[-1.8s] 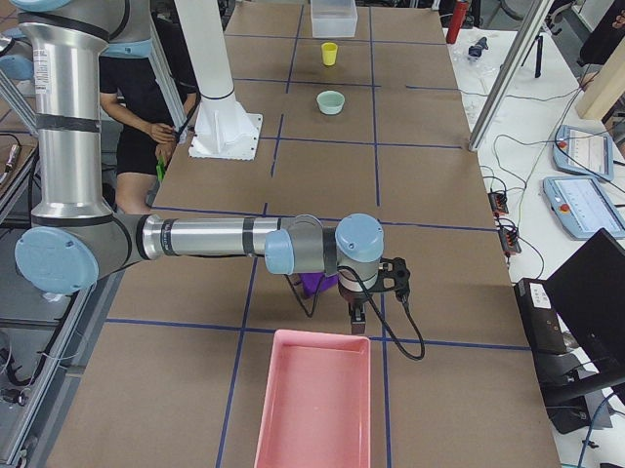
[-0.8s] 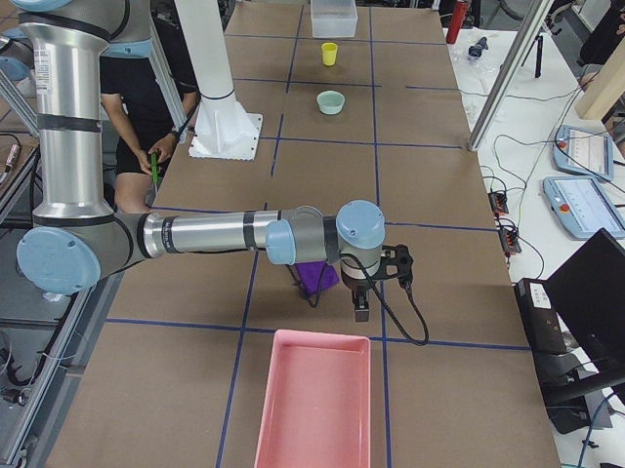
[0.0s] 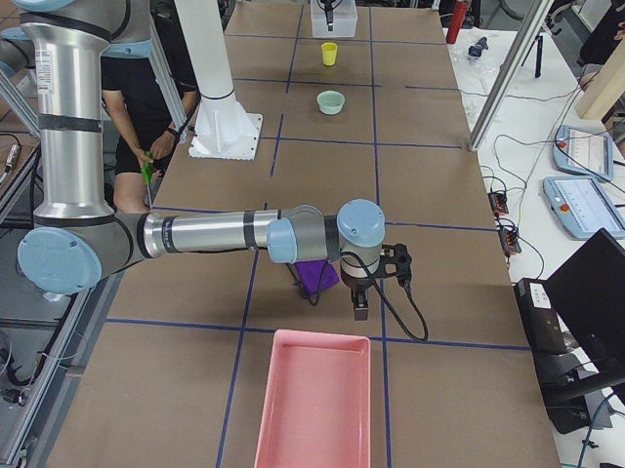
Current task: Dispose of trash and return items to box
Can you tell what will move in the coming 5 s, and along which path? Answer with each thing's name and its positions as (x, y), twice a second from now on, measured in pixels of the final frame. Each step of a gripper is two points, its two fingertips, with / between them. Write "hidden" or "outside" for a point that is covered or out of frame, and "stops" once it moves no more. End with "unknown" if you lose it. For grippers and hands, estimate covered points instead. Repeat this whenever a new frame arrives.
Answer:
yellow cup: (329, 54) (329, 54) (329, 54) (329, 54) (330, 51) (332, 45) (339, 30) (346, 16) (351, 6) hidden hidden
robot's left gripper: (328, 28)/(330, 34) (325, 38)/(327, 44) (326, 44)/(328, 51) (326, 51)/(327, 55) (327, 53)/(327, 53) (331, 44)/(331, 44) (339, 27)/(339, 28) (346, 16)/(346, 16) outside outside outside
robot's right gripper: (356, 280)/(360, 314) (355, 281)/(358, 315) (354, 280)/(357, 314) (356, 275)/(359, 308) (354, 269)/(357, 302) (352, 248)/(354, 278) (335, 233)/(335, 259) (307, 221)/(311, 244) (296, 229)/(302, 250) (296, 237)/(302, 257) (303, 250)/(304, 253)

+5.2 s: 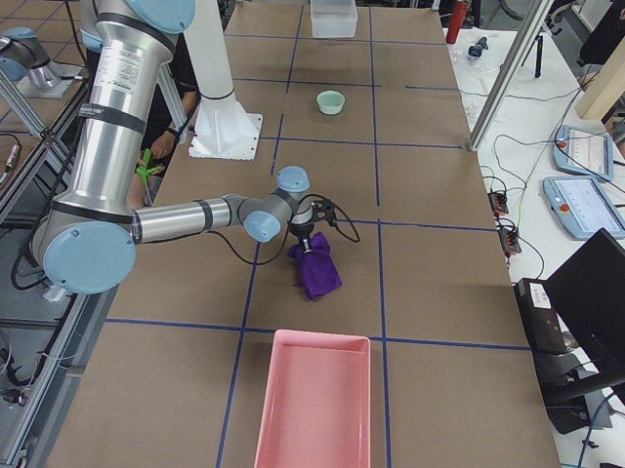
purple cloth: (315, 265) (321, 251) (327, 245) (334, 255) (342, 264) (342, 285) (336, 323) (331, 356) (328, 378) (326, 400) (324, 413)
yellow cup: hidden hidden (345, 4) (341, 11) (336, 18) stops
robot's left gripper: outside outside (343, 2)/(343, 2) (336, 15)/(336, 15) (336, 15)/(335, 19) (347, 4)/(344, 13) outside/(356, 3) (357, 9)/(355, 15) (350, 33)/(349, 39) (340, 57)/(340, 62) (329, 71)/(330, 77)
robot's right gripper: (306, 251)/(306, 253) (312, 239)/(313, 240) (323, 237)/(324, 239) (332, 245)/(332, 246) (336, 252)/(337, 254) (336, 270)/(337, 272) (329, 318)/(330, 320) (322, 382)/(323, 384) (313, 377)/(321, 404) (310, 357)/(319, 396) (324, 309)/(327, 346)

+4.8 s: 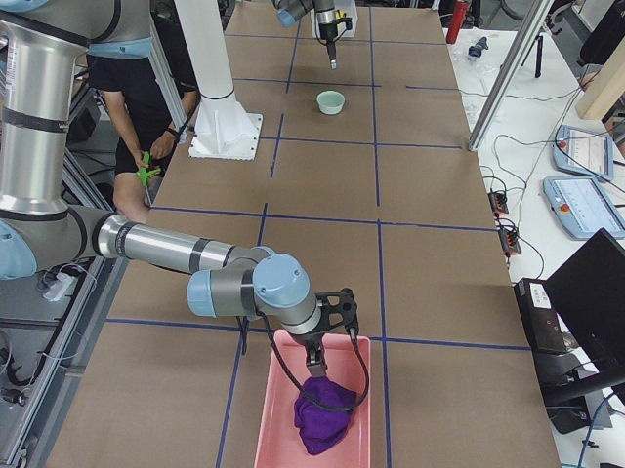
pale green bowl: (330, 102) (330, 102) (330, 102) (334, 96) (340, 85) (347, 74) (354, 61) (361, 44) hidden hidden hidden
robot's left gripper: (333, 66)/(334, 71) (328, 81)/(329, 88) (329, 92)/(331, 100) (329, 98)/(329, 101) (329, 94)/(329, 95) (344, 72)/(345, 72) (352, 58)/(352, 58) (360, 39)/(360, 39) (366, 10)/(366, 11) outside outside
robot's right gripper: (318, 329)/(323, 368) (331, 286)/(331, 321) (334, 270)/(335, 302) (336, 263)/(337, 293) (338, 260)/(340, 290) (336, 265)/(340, 296) (336, 276)/(341, 309) (334, 283)/(338, 317) stops

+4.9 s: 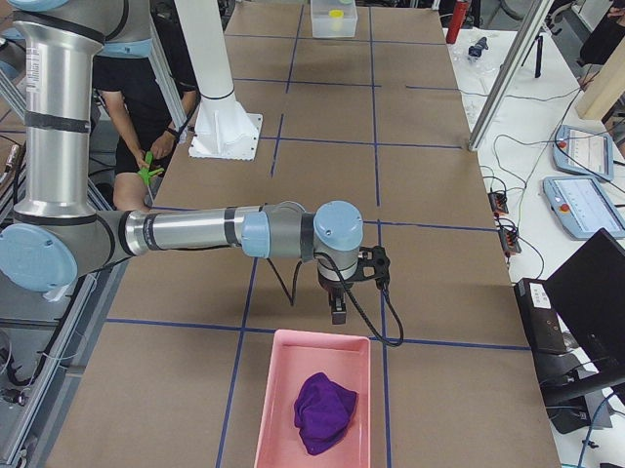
robot's right gripper: (334, 283)/(337, 317) (335, 282)/(339, 317) (336, 281)/(340, 316) (336, 281)/(340, 316) (337, 281)/(340, 316) (338, 281)/(342, 316) (339, 282)/(343, 316) (338, 288)/(342, 323) (341, 297)/(343, 332) (344, 294)/(345, 329) (348, 292)/(348, 327)

